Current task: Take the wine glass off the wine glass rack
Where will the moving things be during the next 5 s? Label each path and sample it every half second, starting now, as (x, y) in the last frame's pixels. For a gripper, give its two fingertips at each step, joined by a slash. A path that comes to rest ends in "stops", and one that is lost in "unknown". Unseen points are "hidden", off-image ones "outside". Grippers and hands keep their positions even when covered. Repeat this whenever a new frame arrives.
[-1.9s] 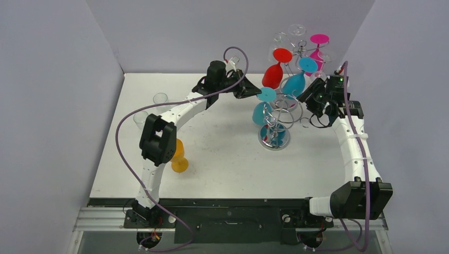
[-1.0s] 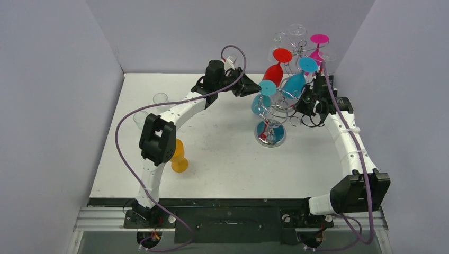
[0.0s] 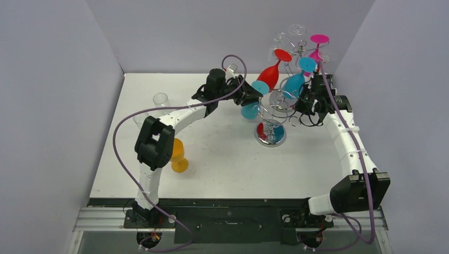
teal wine glass: (253, 105) (260, 103) (263, 102) (264, 103) (264, 104) (264, 105) (264, 105) (263, 103) (261, 100) (257, 95) (253, 90)
robot's left gripper: (260, 99)/(262, 96) (260, 98)/(262, 96) (256, 96)/(260, 91) (254, 82)/(259, 78) (255, 88)/(260, 85) (262, 86)/(265, 83) (265, 87)/(266, 86) (262, 84)/(262, 84) (261, 80)/(261, 80) (255, 75)/(255, 75) (251, 70)/(251, 70)

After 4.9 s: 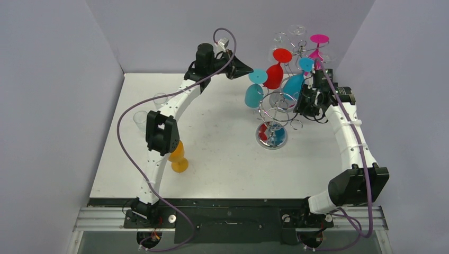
teal wine glass: (255, 91) (248, 88) (243, 86) (236, 88) (232, 87) (230, 78) (224, 59) (217, 55) (212, 58) (195, 55) (165, 64)
robot's left gripper: (252, 71)/(252, 71) (246, 67)/(246, 67) (237, 64)/(237, 64) (225, 64)/(225, 64) (223, 69)/(223, 69) (207, 67)/(206, 57) (204, 77)/(201, 68) (208, 71)/(199, 66) (205, 66)/(205, 66) (192, 58)/(192, 58) (163, 64)/(163, 64)
robot's right gripper: (295, 112)/(298, 113) (292, 106)/(305, 112) (292, 84)/(305, 91) (239, 73)/(248, 80) (228, 72)/(228, 72) (232, 54)/(232, 54) (239, 36)/(239, 36) (239, 31)/(239, 31) (238, 38)/(238, 38) (254, 41)/(247, 56) (259, 52)/(265, 65)

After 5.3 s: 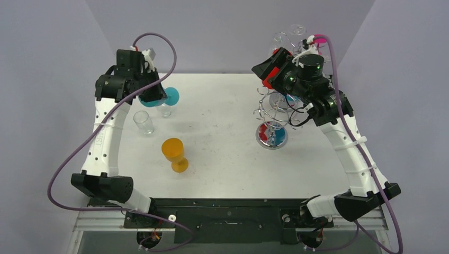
teal wine glass: (156, 97) (160, 117) (161, 122) stops
robot's left gripper: (165, 96)/(165, 96) (170, 121)/(170, 121) (165, 125)/(168, 124) (159, 116)/(171, 115) (158, 107)/(179, 107) (190, 115)/(211, 118) (201, 127)/(220, 129) (205, 125)/(223, 127) stops
robot's right gripper: (254, 69)/(266, 79) (259, 70)/(273, 79) (260, 66)/(274, 75) (262, 66)/(276, 75) (278, 61)/(292, 71) (313, 59)/(325, 73) (319, 67)/(324, 77) (313, 66)/(315, 73) (312, 66)/(313, 68) stops

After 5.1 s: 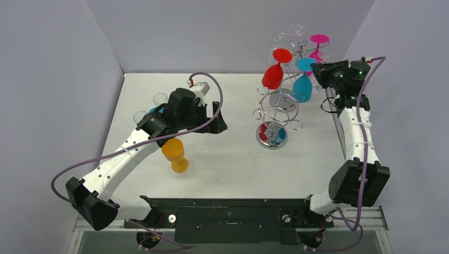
blue wine glass: (303, 83) (300, 82) (297, 81) (296, 80) (298, 78) (302, 77) (310, 80) (320, 90) (297, 77) (262, 58) (236, 51)
robot's left gripper: (208, 125)/(226, 127) (207, 125)/(226, 127) (207, 125)/(226, 127) (207, 125)/(226, 127) (207, 125)/(226, 126) (207, 124)/(226, 125) (207, 123)/(226, 124) (208, 121)/(227, 122) (215, 107)/(233, 108) (215, 71)/(225, 69) (224, 69)/(225, 65)
robot's right gripper: (311, 66)/(311, 66) (309, 66)/(309, 66) (308, 65)/(308, 65) (305, 63)/(305, 63) (309, 62)/(309, 62) (314, 60)/(314, 60) (320, 62)/(320, 62) (328, 74)/(328, 74) (330, 57)/(330, 57) (284, 37)/(284, 37) (259, 33)/(259, 33)

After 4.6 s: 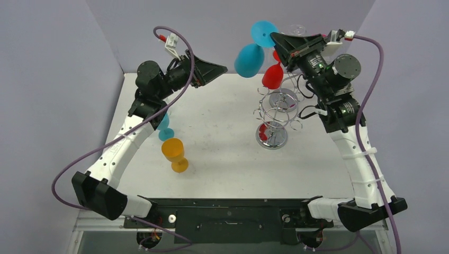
blue wine glass: (253, 53) (234, 51) (229, 49) (205, 45) (160, 47) (148, 75) (135, 88) (141, 99) stops
robot's left gripper: (219, 70)/(226, 68) (224, 66)/(223, 62) (220, 57)/(220, 57) (206, 41)/(206, 41) (176, 50)/(176, 50) (150, 74)/(150, 74) (140, 86)/(140, 86) (146, 95)/(147, 95) (143, 96)/(150, 94) (135, 84)/(154, 78) (147, 79)/(169, 73)
robot's right gripper: (272, 35)/(272, 35) (257, 33)/(257, 33) (264, 36)/(264, 36) (303, 42)/(298, 57) (290, 61)/(297, 74) (283, 70)/(293, 82) (273, 73)/(284, 84) (273, 74)/(284, 84) (273, 74)/(284, 84) (281, 69)/(292, 80) (307, 59)/(315, 72)

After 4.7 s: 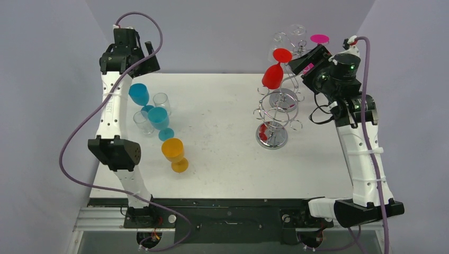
robot's left gripper: (134, 75)/(155, 69) (164, 88)/(186, 85) (180, 103)/(202, 103) (181, 103)/(203, 103) (182, 104)/(204, 104) (183, 106)/(205, 106) stops
robot's right gripper: (292, 63)/(302, 75) (321, 56)/(326, 67) (335, 56)/(337, 65) (334, 56)/(335, 63) (333, 55)/(334, 57) (334, 54)/(334, 54) (333, 54)/(333, 54) (333, 54)/(333, 54) (336, 51)/(336, 51) (331, 51)/(331, 51) (331, 50)/(331, 50)

